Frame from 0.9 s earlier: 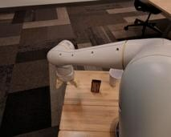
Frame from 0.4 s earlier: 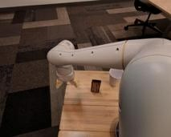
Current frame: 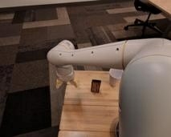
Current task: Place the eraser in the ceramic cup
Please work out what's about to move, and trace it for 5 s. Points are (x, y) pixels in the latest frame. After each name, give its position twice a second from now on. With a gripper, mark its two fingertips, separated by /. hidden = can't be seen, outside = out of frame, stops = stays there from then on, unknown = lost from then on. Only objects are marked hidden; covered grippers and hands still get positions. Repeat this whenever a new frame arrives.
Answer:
robot's right gripper: (60, 90)/(77, 88) (60, 90)/(77, 88) (60, 90)/(77, 88) (60, 90)/(77, 88) (65, 91)/(81, 85) (70, 91)/(81, 79) (75, 91)/(80, 76) (75, 91)/(80, 76) (79, 88)/(84, 74) (91, 87)/(94, 73) (93, 89)/(95, 76)

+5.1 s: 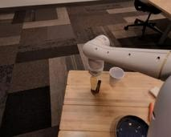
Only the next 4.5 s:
dark brown eraser: (96, 86) (96, 87) (96, 85) (100, 72) (108, 61) (113, 62) (116, 64) (118, 68) (116, 71) (116, 71)
robot's right gripper: (93, 90)/(95, 77) (94, 87)/(94, 82) (94, 83)/(94, 82) (97, 70)/(97, 69) (104, 59)/(104, 58) (111, 59)/(111, 58) (112, 62)/(112, 60) (115, 66)/(115, 65) (113, 71)/(114, 65) (111, 76)/(116, 60)

